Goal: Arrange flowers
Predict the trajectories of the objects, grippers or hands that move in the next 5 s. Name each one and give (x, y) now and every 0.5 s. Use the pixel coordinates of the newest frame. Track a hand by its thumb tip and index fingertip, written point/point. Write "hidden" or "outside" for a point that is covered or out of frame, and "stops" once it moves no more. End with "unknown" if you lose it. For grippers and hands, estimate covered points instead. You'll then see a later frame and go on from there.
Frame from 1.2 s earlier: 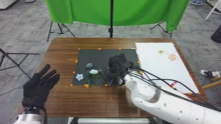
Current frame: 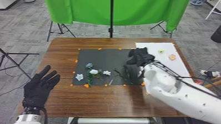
peach flower head: (172, 57) (172, 57) hidden hidden (130, 53) (126, 61) (120, 70) stops
right hand: (127, 63)/(129, 56) (163, 54)/(168, 48) (167, 57)/(171, 52) (168, 60)/(170, 57) (143, 55)/(142, 52) (127, 61)/(125, 58) (121, 70)/(120, 66) (122, 64)/(125, 57) (143, 57)/(146, 52) (158, 53)/(162, 49) (159, 54)/(162, 51)

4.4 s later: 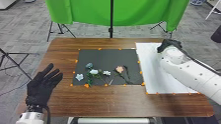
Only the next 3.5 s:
right hand: (158, 52)/(162, 49) (159, 54)/(162, 51) (160, 56)/(162, 53) (143, 67)/(143, 64) (131, 73)/(131, 70) (130, 66)/(133, 61) (146, 50)/(144, 37) (142, 58)/(146, 43)

